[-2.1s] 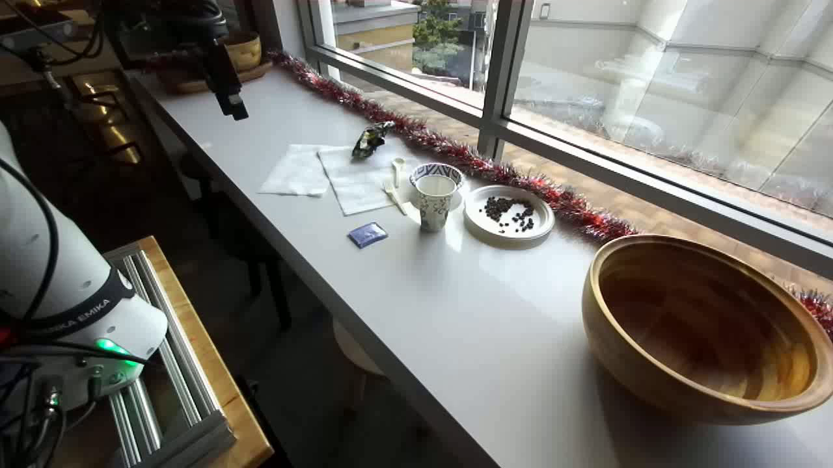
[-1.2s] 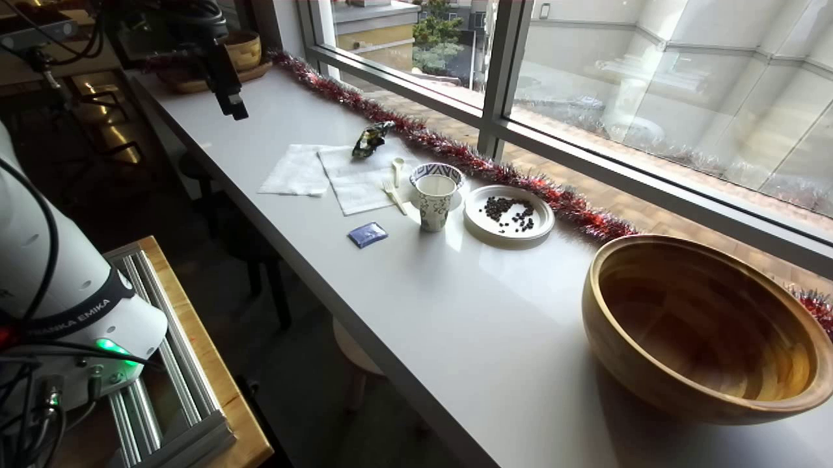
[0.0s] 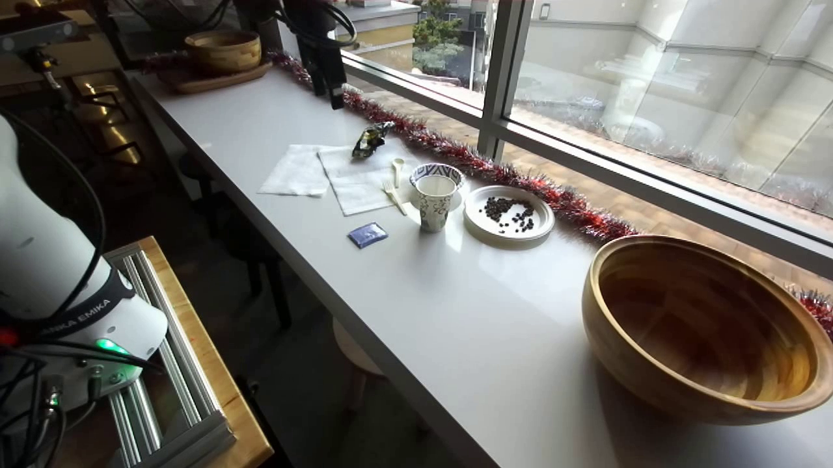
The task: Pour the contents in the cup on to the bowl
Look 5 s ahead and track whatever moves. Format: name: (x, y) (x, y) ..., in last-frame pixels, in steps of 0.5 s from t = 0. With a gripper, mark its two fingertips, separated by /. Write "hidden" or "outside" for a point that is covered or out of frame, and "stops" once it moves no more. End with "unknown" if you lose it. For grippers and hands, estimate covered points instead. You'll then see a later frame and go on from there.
patterned paper cup: (435, 203) (435, 203) (435, 203) (435, 203) (435, 203) (433, 201) (432, 200) (435, 192) (448, 178) (471, 160) (494, 142)
gripper: (341, 107)/(324, 96) (391, 127)/(375, 113) (421, 152)/(405, 137) (432, 173)/(416, 157) (434, 186)/(419, 170) (432, 193)/(425, 185) (428, 191)/(428, 190) (436, 173)/(436, 172) (437, 175)/(436, 174) (474, 155)/(473, 155) (497, 130)/(497, 129)

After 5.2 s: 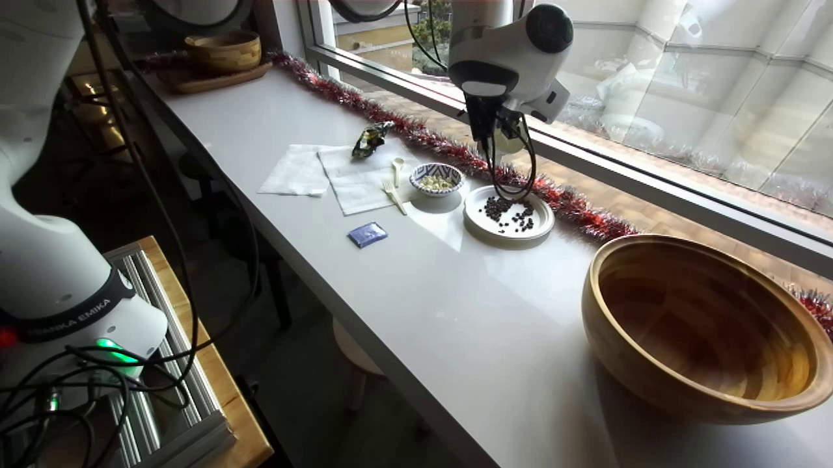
patterned paper cup: (504, 135) (500, 138) (499, 134) (499, 133) hidden hidden hidden hidden hidden hidden (525, 92)
gripper: (500, 128)/(500, 127) (499, 123)/(499, 121) (504, 117)/(504, 116) (507, 125)/(507, 124) (514, 125)/(514, 124) (517, 122)/(517, 121) (519, 119)/(520, 118) (521, 117)/(522, 116) (529, 93)/(530, 91) (524, 70)/(524, 69) (521, 78)/(521, 77)

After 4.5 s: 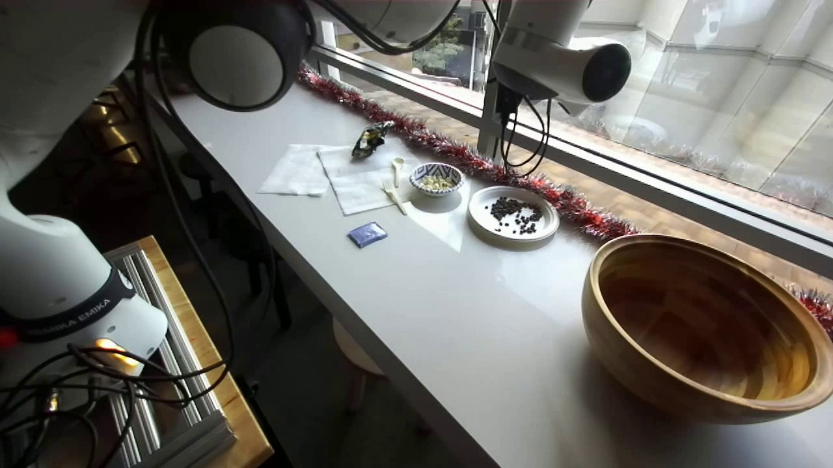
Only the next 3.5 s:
patterned paper cup: hidden (525, 92) (525, 108) (502, 133) (497, 140) (518, 183) (530, 242) (535, 263)
gripper: (525, 70)/(525, 69) (521, 77)/(521, 76) (527, 99)/(526, 98) (492, 126)/(492, 125) (497, 131)/(497, 130) (515, 171)/(515, 170) (526, 233)/(526, 232) (534, 247)/(529, 238)

